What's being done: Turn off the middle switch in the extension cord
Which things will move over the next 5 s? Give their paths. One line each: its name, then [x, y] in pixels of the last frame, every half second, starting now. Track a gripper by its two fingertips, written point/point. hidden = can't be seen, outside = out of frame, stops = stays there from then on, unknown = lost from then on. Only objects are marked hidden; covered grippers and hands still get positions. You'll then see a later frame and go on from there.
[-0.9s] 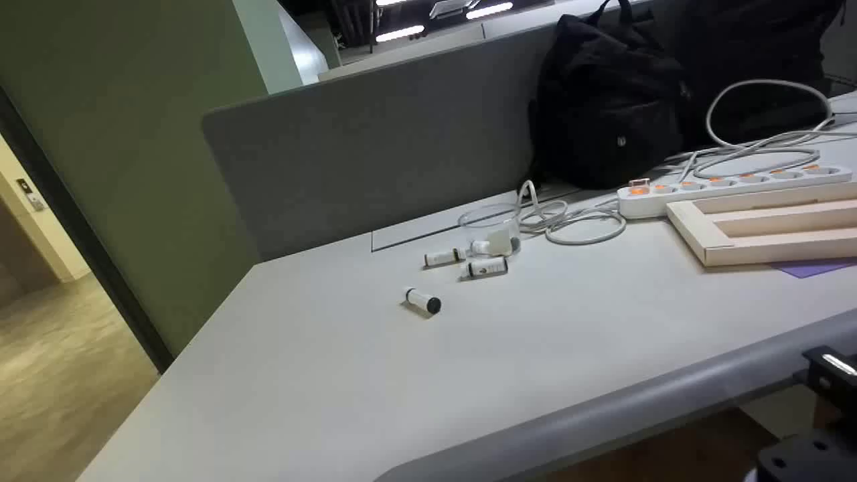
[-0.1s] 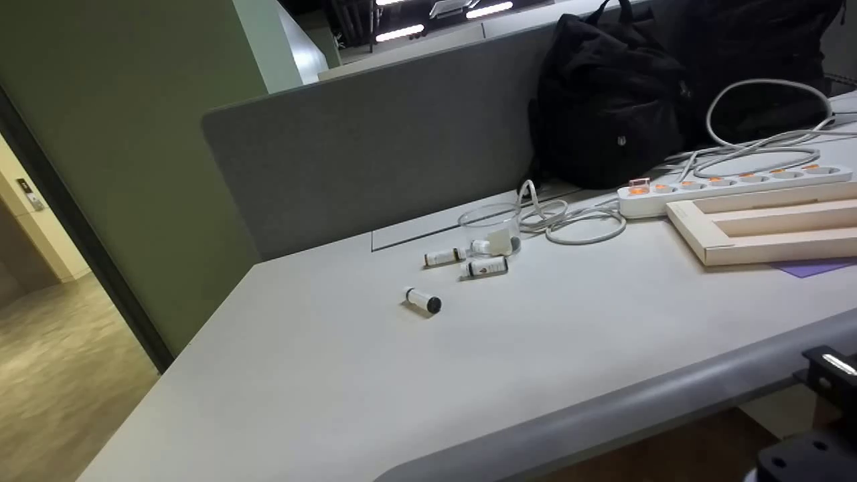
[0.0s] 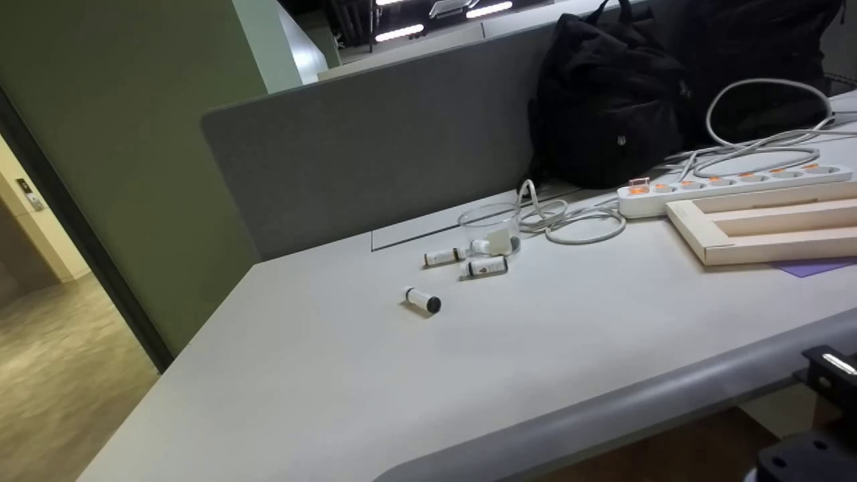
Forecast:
black two-finger robot gripper: outside outside outside outside [723, 126]/[735, 126] [727, 138]/[737, 138] [732, 159]/[741, 159] [725, 167]/[733, 167] [718, 173]/[726, 173] [713, 177]/[721, 177] [709, 179]/[717, 179]

